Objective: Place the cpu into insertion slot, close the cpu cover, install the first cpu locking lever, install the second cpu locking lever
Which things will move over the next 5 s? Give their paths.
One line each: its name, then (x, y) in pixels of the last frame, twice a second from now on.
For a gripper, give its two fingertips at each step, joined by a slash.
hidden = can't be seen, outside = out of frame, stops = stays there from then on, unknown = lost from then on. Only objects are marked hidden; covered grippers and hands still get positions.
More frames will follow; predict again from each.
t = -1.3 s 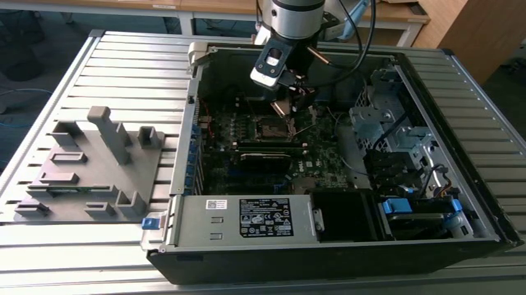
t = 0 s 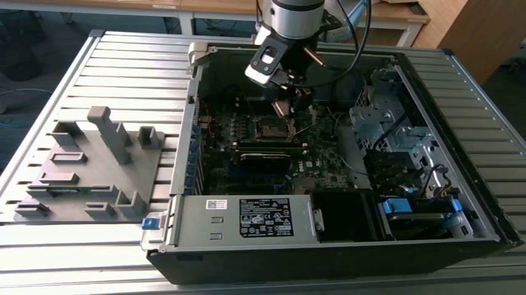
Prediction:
gripper: (293, 117)/(283, 102) (292, 118)/(285, 103) (291, 118)/(286, 103) (291, 119)/(287, 104) (291, 119)/(287, 104) (288, 119)/(285, 104) (287, 120)/(283, 104) (287, 120)/(283, 105) (286, 122)/(283, 107) (286, 125)/(282, 109) (284, 127)/(281, 111)

